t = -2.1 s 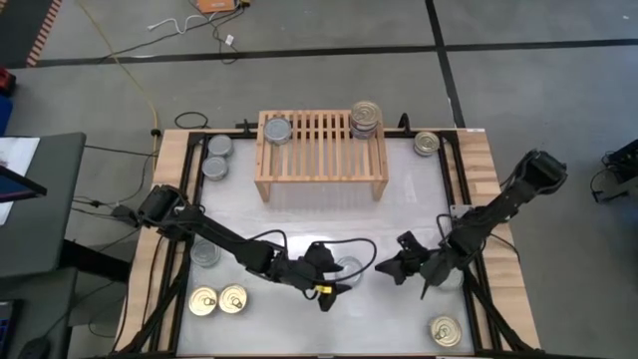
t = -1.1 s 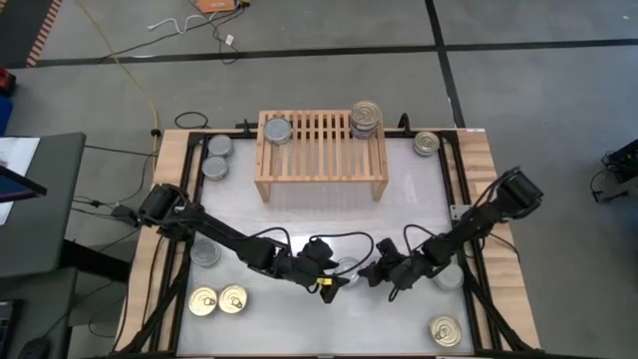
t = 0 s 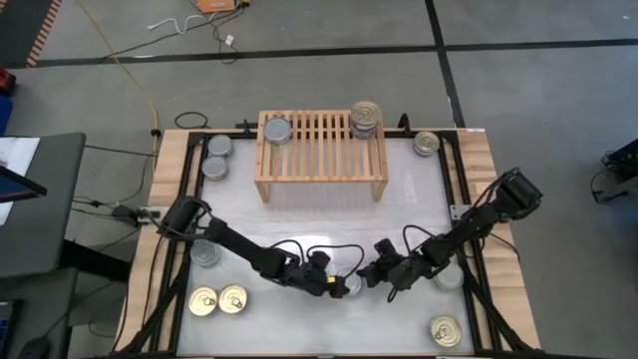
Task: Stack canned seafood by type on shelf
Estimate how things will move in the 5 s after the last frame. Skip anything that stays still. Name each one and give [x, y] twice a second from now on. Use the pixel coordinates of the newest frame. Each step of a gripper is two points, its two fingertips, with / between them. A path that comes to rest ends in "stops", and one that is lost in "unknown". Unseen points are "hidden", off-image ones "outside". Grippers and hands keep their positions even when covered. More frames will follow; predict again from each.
silver can: [348, 281] [350, 281] [351, 281] [350, 285] [352, 284] [368, 274] [358, 191] [334, 144] [310, 106] [292, 110] [274, 114]
left gripper: [350, 290]/[346, 279] [349, 292]/[346, 280] [354, 287]/[351, 274] [348, 291]/[347, 279] [350, 290]/[349, 278] [364, 281]/[359, 273] [354, 199]/[348, 194] [330, 151]/[325, 146] [307, 113]/[302, 109] [289, 117]/[285, 113] [271, 121]/[267, 117]
right gripper: [356, 273]/[358, 270] [356, 273]/[358, 270] [356, 274]/[358, 271] [356, 277]/[358, 274] [366, 274]/[368, 271] [387, 266]/[389, 263] [385, 260]/[387, 257] [381, 243]/[382, 240] [378, 229]/[378, 225] stops

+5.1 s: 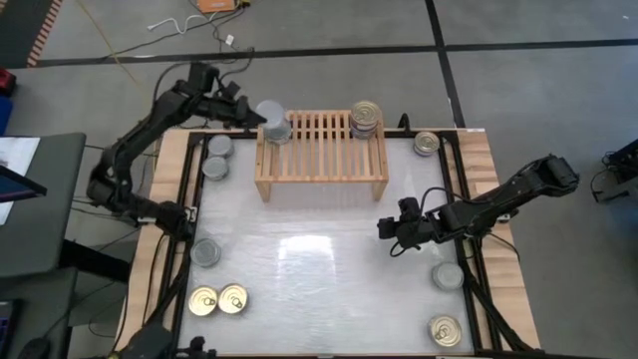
silver can: [270, 115] [273, 121] [273, 121] [275, 122] [280, 128] stops
left gripper: [267, 122]/[263, 118] [273, 125]/[268, 122] [273, 124]/[268, 122] [275, 125]/[270, 123] [280, 131]/[275, 128] [278, 135]/[275, 131] [271, 147]/[275, 137] [265, 143]/[261, 135] [270, 185]/[261, 176] [268, 265]/[268, 254] [249, 301]/[253, 287]
right gripper: [378, 227]/[378, 223] [377, 227]/[377, 223] [377, 227]/[377, 223] [377, 227]/[377, 223] [377, 227]/[377, 223] [376, 227]/[376, 223] [376, 226]/[376, 222] [376, 227]/[376, 223] [374, 236]/[375, 233] [378, 250]/[379, 247] [378, 253]/[380, 250]

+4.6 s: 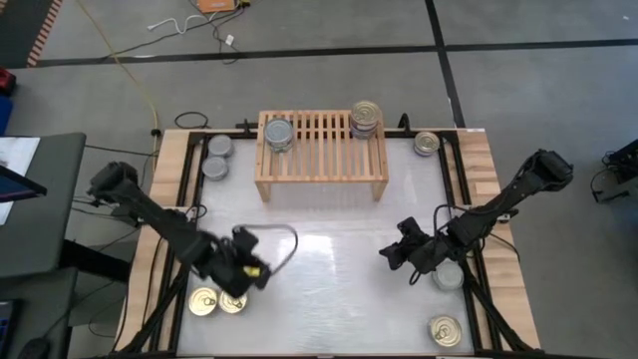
gold pull-tab can: [233, 299] [233, 299] [255, 292] [283, 282] [324, 270] [325, 270] [325, 270] [325, 270] [325, 270] [325, 272] [324, 275]
left gripper: [267, 282]/[269, 271] [244, 306]/[248, 291] [265, 305]/[270, 288] [298, 297]/[302, 278] [325, 274]/[319, 260] [308, 272]/[305, 264] [295, 283]/[296, 276] [298, 280]/[302, 273] stops
right gripper: [379, 253]/[380, 250] [378, 253]/[380, 250] [377, 255]/[379, 252] [377, 257]/[379, 254] [375, 263]/[377, 260] [366, 264]/[368, 261] [354, 271]/[356, 268] [342, 265]/[344, 262] [336, 269]/[338, 266] stops

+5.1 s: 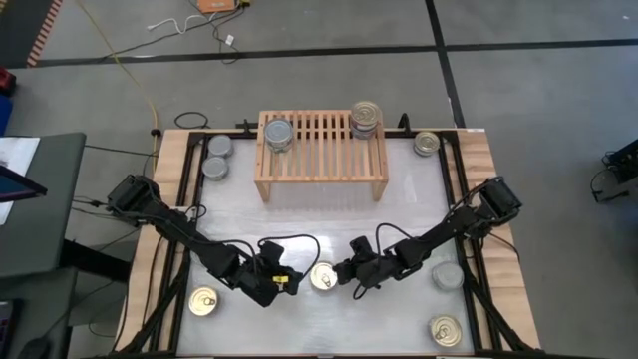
gold pull-tab can: [324, 276] [325, 278] [327, 279] [328, 280] [327, 279] [327, 279] [330, 278] [338, 281] stops
left gripper: [300, 280]/[303, 273] [311, 286]/[310, 279] [320, 293]/[317, 285] [324, 292]/[320, 284] [325, 291]/[321, 284] [325, 294]/[321, 287] [328, 297]/[323, 291] [332, 293]/[327, 289] [331, 298]/[326, 293] [330, 298]/[325, 292] [327, 293]/[324, 287]
right gripper: [332, 269]/[334, 266] [332, 269]/[334, 266] [333, 270]/[335, 267] [334, 270]/[336, 267] [334, 271]/[336, 268] [334, 273]/[336, 270] [336, 273]/[338, 269] [337, 272]/[339, 268] [343, 270]/[345, 266] [348, 271]/[350, 267] [343, 276]/[345, 272]

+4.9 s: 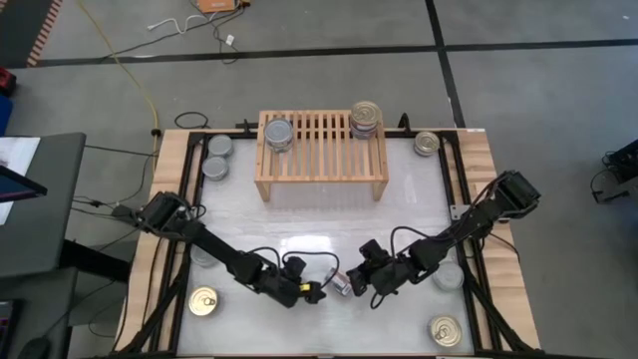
gold pull-tab can: [339, 282] [338, 285] [339, 287] [325, 299] [331, 295] stops
left gripper: [327, 295]/[323, 289] [329, 283]/[326, 276] [329, 281]/[326, 275] [328, 282]/[326, 276] [319, 283]/[320, 276] [304, 278]/[306, 271] [298, 282]/[301, 276] [299, 293]/[303, 287] [314, 287]/[302, 270] [323, 302]/[307, 289] [322, 303]/[307, 291]
right gripper: [345, 274]/[347, 270] [334, 282]/[336, 278] [347, 282]/[349, 279] [327, 305]/[329, 301] [318, 279]/[319, 274] [329, 274]/[328, 269] [351, 284]/[350, 279] [382, 305]/[381, 299] [386, 287]/[388, 284] [375, 280]/[377, 277] [363, 286]/[365, 283]

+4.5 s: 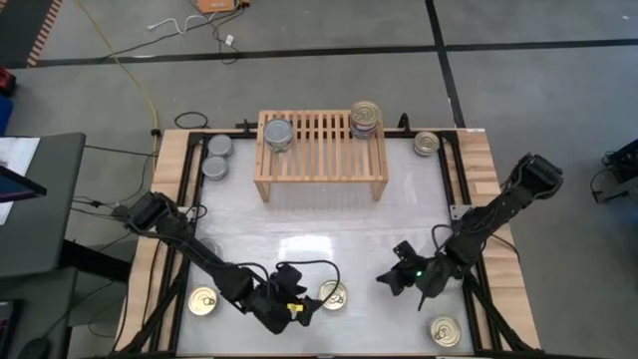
left gripper: [323, 302]/[307, 289] [322, 303]/[307, 291] [320, 303]/[306, 292] [319, 304]/[306, 293] [322, 306]/[310, 297] [326, 312]/[317, 302] [331, 311]/[324, 301] [333, 309]/[328, 298] stops
right gripper: [375, 280]/[377, 277] [363, 286]/[365, 283] [351, 292]/[353, 289] [339, 297]/[341, 294] [338, 295]/[340, 292] [338, 295]/[340, 292] [338, 295]/[340, 292] [338, 296]/[340, 293] [338, 296]/[340, 293] [340, 299]/[342, 296] [360, 295]/[362, 291]

